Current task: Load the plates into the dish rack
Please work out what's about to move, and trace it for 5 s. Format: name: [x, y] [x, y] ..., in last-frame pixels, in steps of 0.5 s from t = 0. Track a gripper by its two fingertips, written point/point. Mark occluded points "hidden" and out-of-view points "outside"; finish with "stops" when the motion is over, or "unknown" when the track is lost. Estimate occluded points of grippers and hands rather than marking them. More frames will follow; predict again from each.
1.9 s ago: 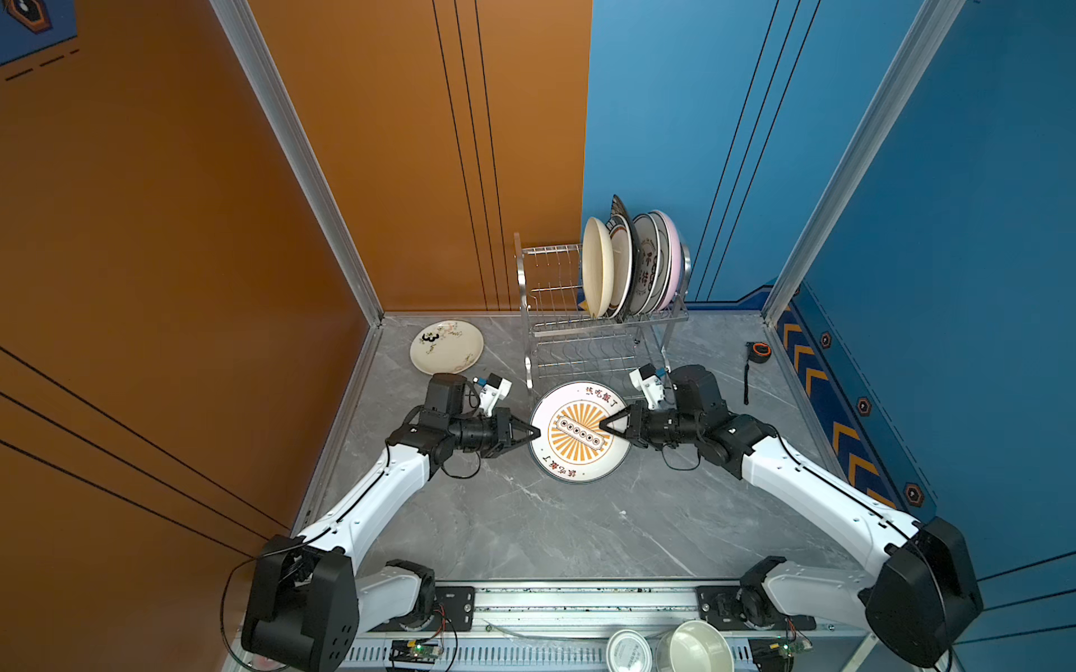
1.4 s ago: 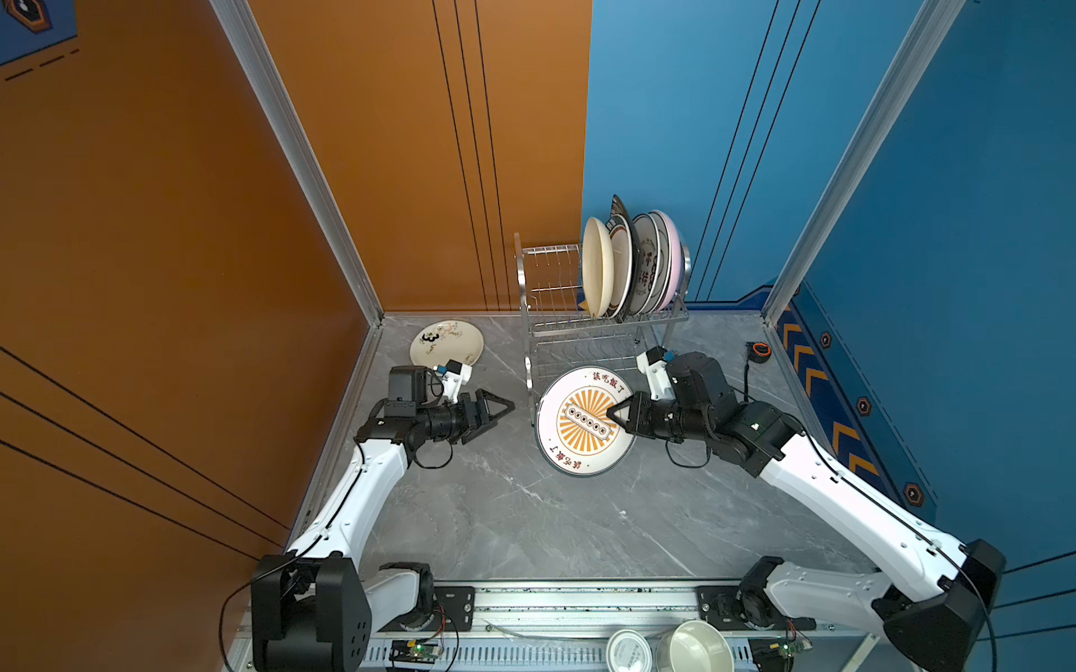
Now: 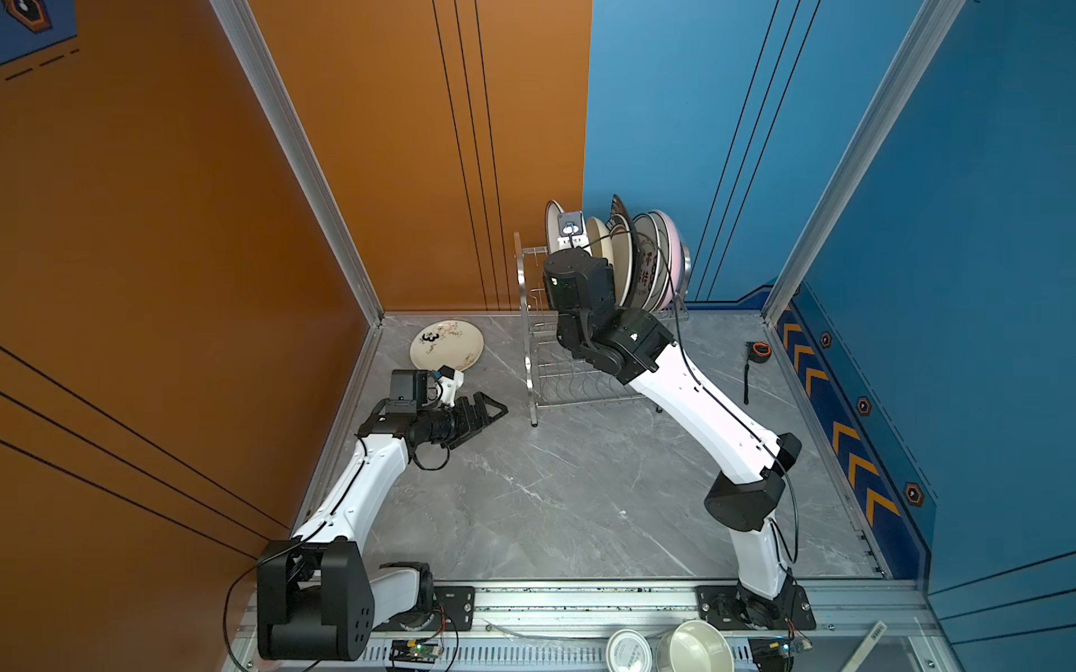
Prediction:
white plate with orange sunburst: [558, 257] [566, 253] [580, 258] [586, 265] stops
robot's left gripper: [482, 427]/[507, 410] [481, 431]/[506, 413] [480, 430]/[505, 412] [480, 430]/[505, 412] [479, 429]/[504, 412] [474, 429]/[500, 411] [442, 426]/[469, 404] [428, 409]/[446, 388] [433, 385]/[447, 367] [437, 381]/[449, 366] [438, 377]/[448, 363]
robot's right gripper: [578, 255]/[584, 255] [584, 248]/[589, 247] [589, 254]/[594, 253] [587, 259]/[597, 259] [580, 258]/[601, 257] [589, 251]/[620, 250] [596, 290]/[629, 289] [622, 364]/[652, 367] [650, 371]/[677, 381] stops

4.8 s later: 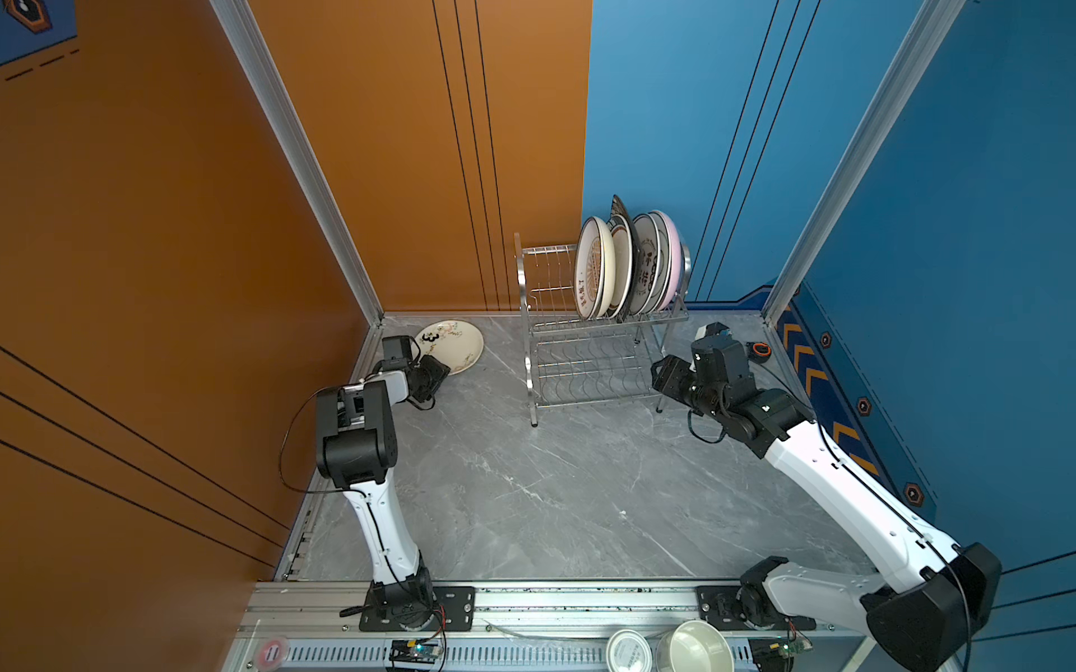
cream floral plate: [447, 348] [449, 345] [451, 343] [455, 343] [458, 354] [455, 370] [452, 374] [466, 383] [498, 399] [527, 412] [537, 416]
robot's left gripper: [439, 382]/[449, 368] [438, 375]/[447, 362] [441, 370]/[445, 362] [440, 366]/[441, 364] [437, 371]/[438, 369] [432, 390]/[433, 388] [424, 397]/[425, 395] [431, 403]/[432, 401] [457, 414]/[459, 412] [490, 429]/[491, 427] [501, 432]/[502, 430]
robot's right gripper: [653, 367]/[678, 379] [650, 363]/[674, 375] [647, 355]/[670, 367] [646, 355]/[669, 367] [643, 355]/[667, 367] [630, 359]/[653, 370] [615, 370]/[637, 379] [592, 390]/[618, 398] [572, 407]/[600, 414] [555, 405]/[581, 412] [555, 403]/[569, 410]

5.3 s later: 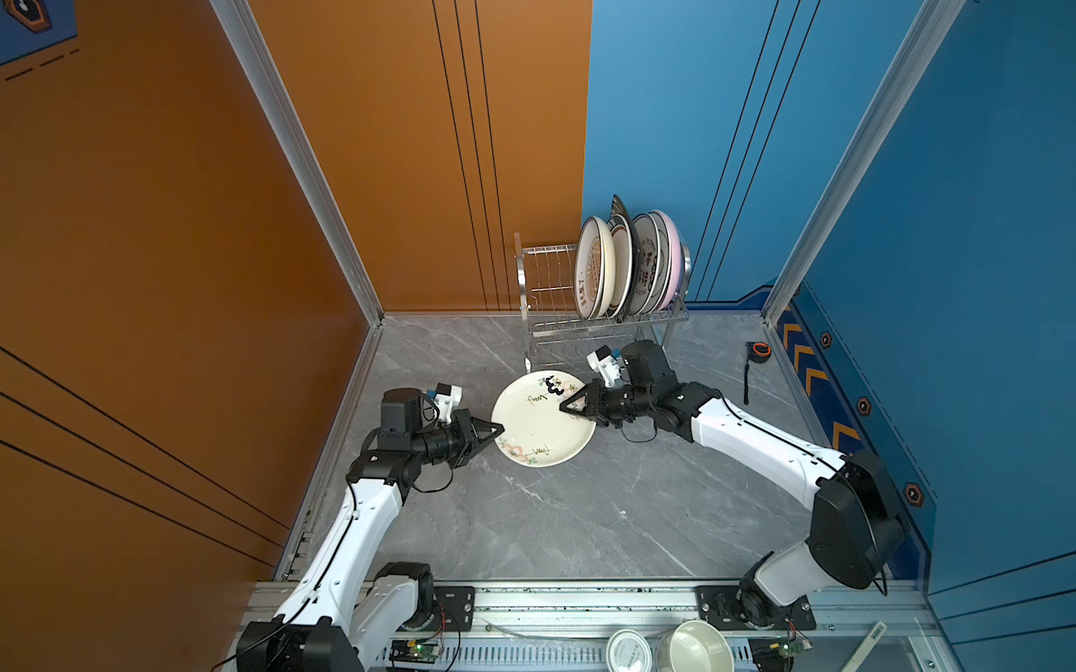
cream floral plate: [543, 418] [545, 422] [573, 438] [595, 360] [587, 286] [571, 267] [567, 259] [571, 263] [575, 267] stops
robot's left gripper: [502, 430]/[504, 428] [494, 425]/[504, 409] [477, 406]/[490, 383] [472, 403]/[491, 382] [470, 410]/[493, 390] stops
robot's right gripper: [561, 409]/[565, 412] [563, 409]/[566, 411] [591, 421]/[595, 422] [616, 344]/[622, 344] [607, 275]/[614, 274] [580, 250]/[586, 249] [581, 249]/[587, 248] [581, 256]/[586, 256] [578, 258]/[589, 257] [575, 250]/[596, 248] [582, 253]/[622, 250]

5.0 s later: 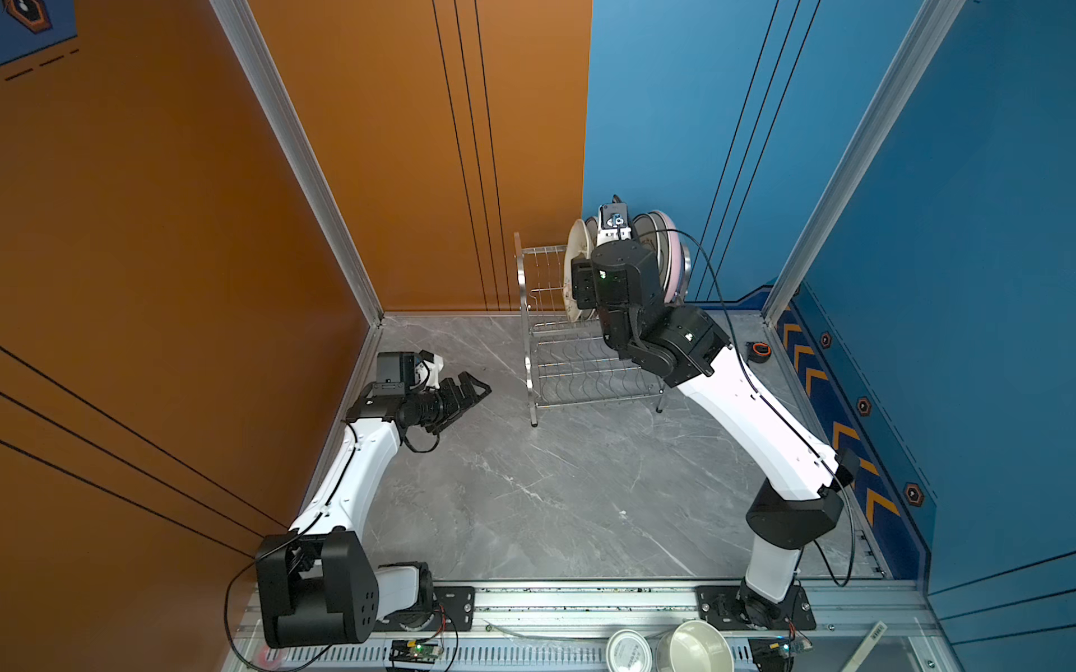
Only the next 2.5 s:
robot's left gripper: [462, 411]/[490, 390] [444, 406]/[479, 390] [427, 408]/[466, 398] [420, 403]/[461, 398] [420, 407]/[462, 405] [417, 410]/[458, 406]
robot's right gripper: [583, 256]/[624, 253] [635, 302]/[684, 301] [690, 347]/[738, 353] [699, 385]/[742, 390] [698, 397]/[740, 400] [697, 406]/[738, 410]

